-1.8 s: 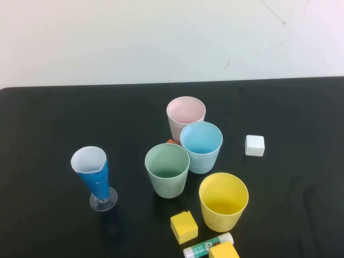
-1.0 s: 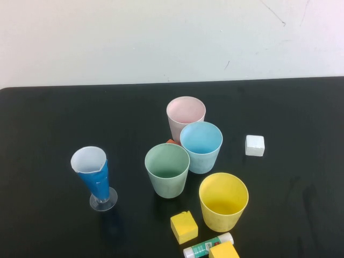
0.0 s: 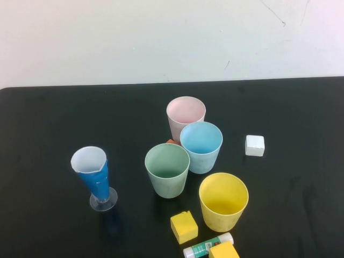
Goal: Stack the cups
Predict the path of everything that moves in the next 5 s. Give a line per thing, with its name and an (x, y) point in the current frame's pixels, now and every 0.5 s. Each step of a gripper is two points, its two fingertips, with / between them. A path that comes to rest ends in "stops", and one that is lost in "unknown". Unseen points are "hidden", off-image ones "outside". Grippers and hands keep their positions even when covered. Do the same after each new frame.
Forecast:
green cup: (167, 170) (167, 170) (167, 170) (167, 170) (167, 170) (167, 170) (167, 170) (167, 170) (170, 144) (207, 145) (213, 175)
robot's left gripper: outside outside outside outside (13, 148)/(13, 148) (137, 157)/(137, 157) (153, 144)/(177, 156) (146, 158)/(167, 168) (158, 143)/(159, 143) (195, 123)/(196, 123) (196, 168)/(197, 169)

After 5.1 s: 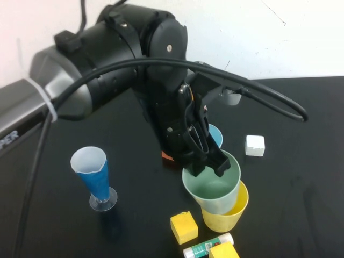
green cup: (212, 182) (220, 191) (225, 195) (219, 196) stops
pink cup: hidden hidden (187, 119) (187, 119) (187, 119) (187, 119) (187, 119) (188, 119) (201, 92) (221, 81) (202, 124)
robot's left gripper: (199, 170)/(200, 171) (205, 179)/(209, 182) (185, 148)/(189, 153) (112, 101)/(112, 101) (56, 189)/(56, 189) (59, 201)/(60, 202) (57, 199)/(57, 199) (54, 206)/(54, 206) (48, 216)/(48, 216) (52, 210)/(52, 211) (51, 211)/(52, 211)
robot's right gripper: outside outside outside outside outside (250, 75)/(250, 75) (208, 105)/(222, 95) (193, 113)/(203, 108) (207, 84)/(208, 84) (223, 71)/(224, 70) (202, 113)/(206, 110)

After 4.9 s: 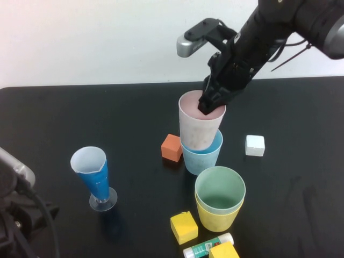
pink cup: (202, 119) (202, 141) (226, 86) (246, 93) (239, 165) (218, 185) (220, 185) stops
light blue cup: (202, 148) (202, 147) (221, 95) (238, 102) (235, 173) (218, 191) (220, 191) stops
robot's left gripper: (52, 210)/(52, 211) (51, 210)/(51, 210) (52, 212)/(52, 212) (61, 214)/(61, 214) (63, 211)/(64, 211) (63, 211)/(63, 212) (63, 226)/(64, 226) (60, 246)/(60, 246) outside stops
robot's right gripper: (203, 110)/(204, 108) (199, 135)/(209, 125) (209, 114)/(212, 112) (239, 92)/(242, 88) (236, 149)/(238, 145) (224, 157)/(230, 149) (278, 122)/(279, 120) outside outside outside outside

